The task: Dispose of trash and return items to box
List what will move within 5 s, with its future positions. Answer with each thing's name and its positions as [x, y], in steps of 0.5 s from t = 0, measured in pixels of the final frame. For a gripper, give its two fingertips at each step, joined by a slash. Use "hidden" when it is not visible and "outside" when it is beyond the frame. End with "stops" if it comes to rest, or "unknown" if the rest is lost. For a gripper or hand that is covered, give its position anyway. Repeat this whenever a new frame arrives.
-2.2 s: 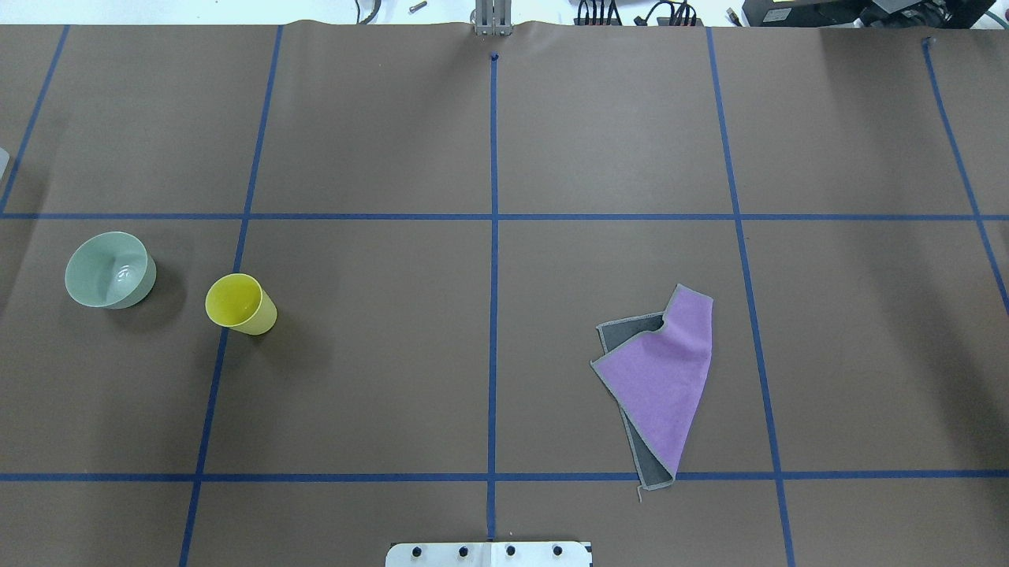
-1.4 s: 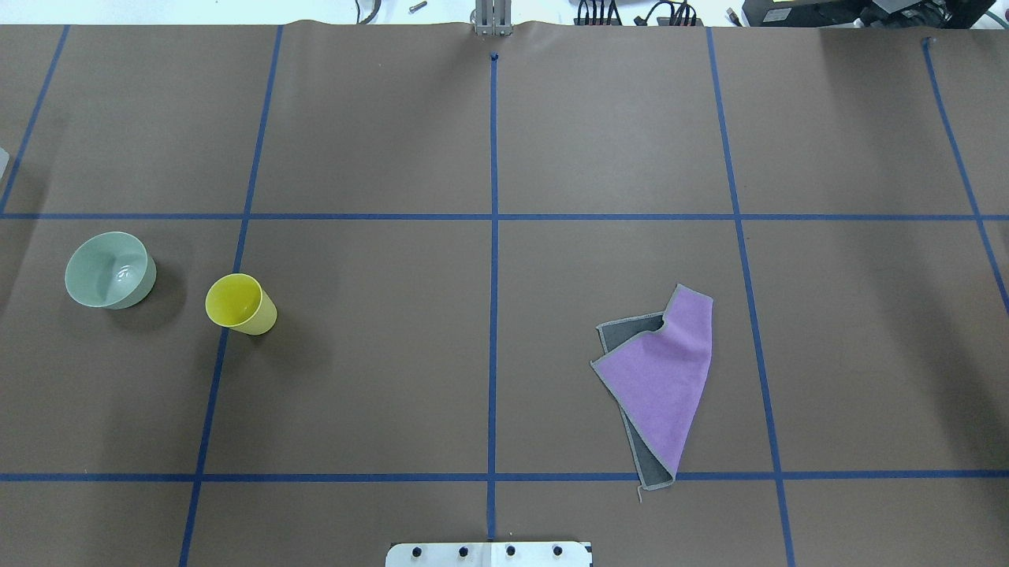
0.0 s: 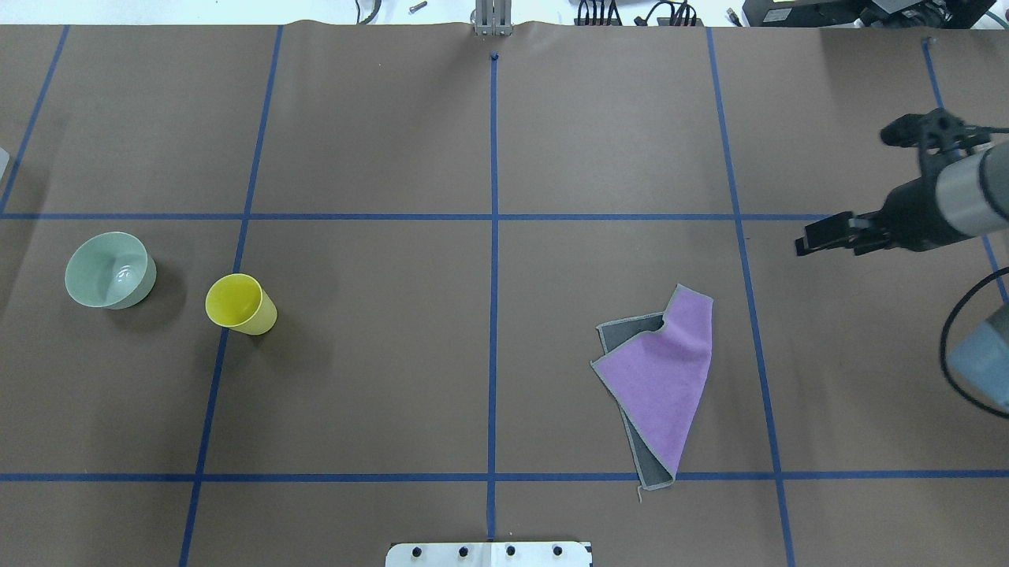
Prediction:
purple and grey cloth: [659, 378] [659, 378] [659, 378] [659, 378] [660, 377] [689, 352] [841, 314] [984, 293] hidden hidden hidden
robot's left gripper: outside outside outside outside outside outside outside outside outside outside outside/[36, 215]
robot's right gripper: [804, 248]/[857, 247] [667, 327]/[715, 315] [642, 344]/[682, 324] [647, 332]/[680, 309] [670, 320]/[676, 316] [711, 309]/[712, 309] [931, 215]/[932, 214] outside outside outside outside

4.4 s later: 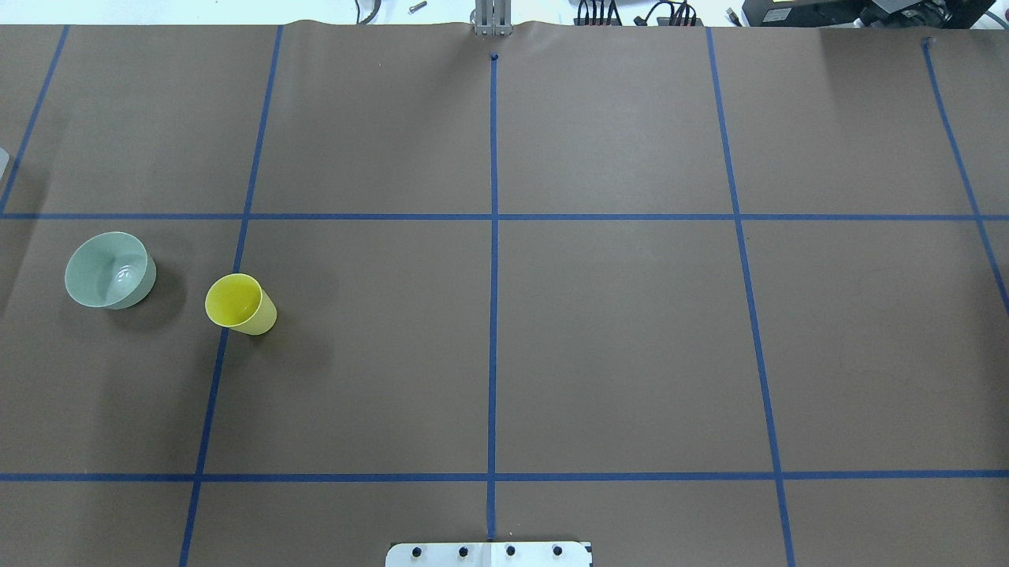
yellow cup: [241, 304] [241, 304] [241, 304] [241, 304] [244, 302] [248, 300] [157, 236] hidden hidden hidden hidden
robot's left gripper: outside outside/[3, 205] [86, 286]/[152, 272] [157, 305]/[220, 293] [184, 309]/[242, 298] [220, 306]/[228, 305] [157, 243]/[158, 243] outside outside outside outside
robot's right gripper: outside outside outside outside outside outside outside [985, 237]/outside stops

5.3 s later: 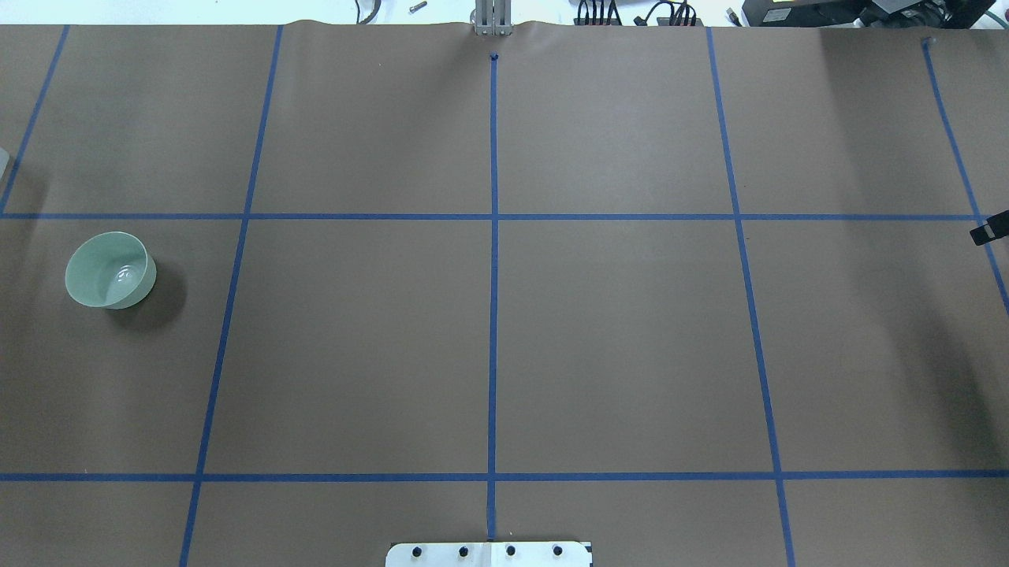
pale green bowl: [110, 269] [110, 269] [110, 269] [110, 269] [114, 274] [130, 274] [134, 273] [134, 273] [134, 273] [125, 260] [115, 244]
robot's left gripper: outside outside outside/[23, 199] [37, 284]/[94, 277] [72, 302]/[102, 298] [87, 288]/[100, 286] [82, 268]/[82, 268] [71, 261]/[84, 257] [71, 267]/[110, 256] [89, 279]/[115, 272] [109, 281]/[110, 281]

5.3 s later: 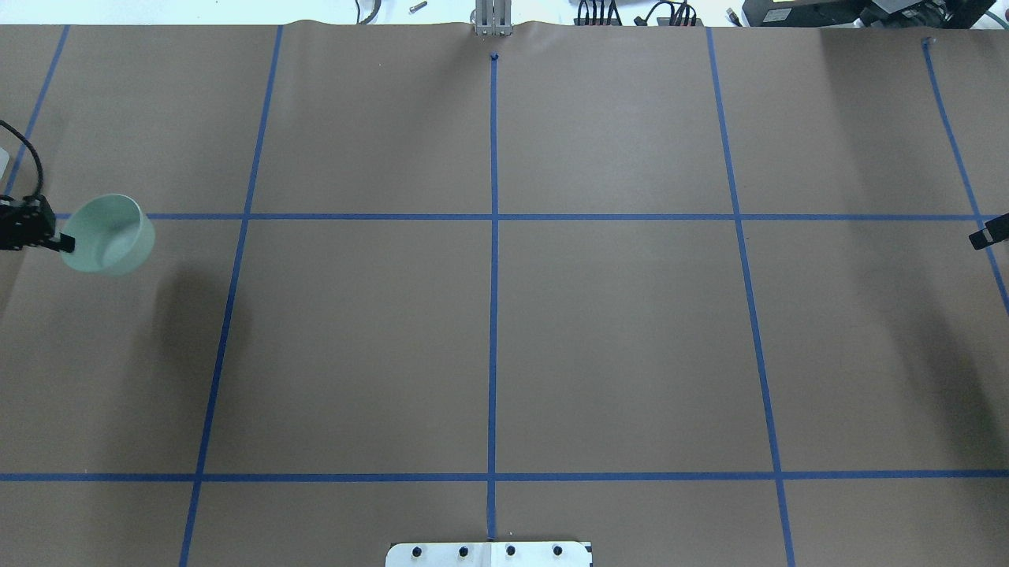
pale green bowl: [107, 233] [3, 165] hidden hidden hidden hidden hidden hidden hidden hidden hidden
robot's left gripper: [71, 248]/[72, 247] outside outside outside outside outside outside outside outside outside outside
robot's right gripper: [980, 243]/outside [978, 244]/outside [978, 245]/outside [977, 245]/outside [975, 243]/outside [976, 243]/outside [988, 234]/outside [1007, 197]/outside outside [995, 205]/outside [996, 219]/outside

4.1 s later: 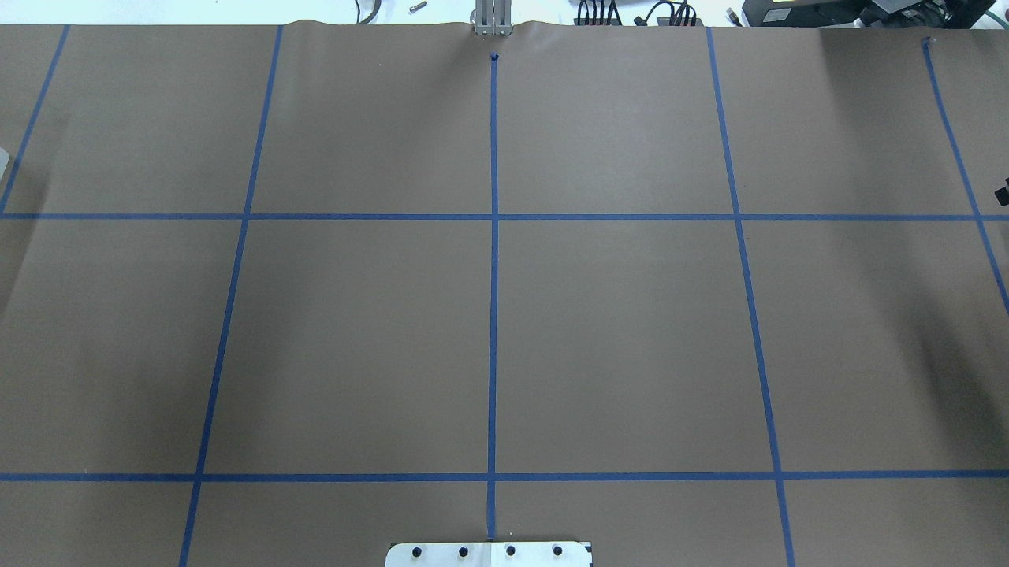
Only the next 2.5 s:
robot's right gripper: [1007, 199]/outside [993, 207]/outside [995, 219]/outside [990, 211]/outside stops

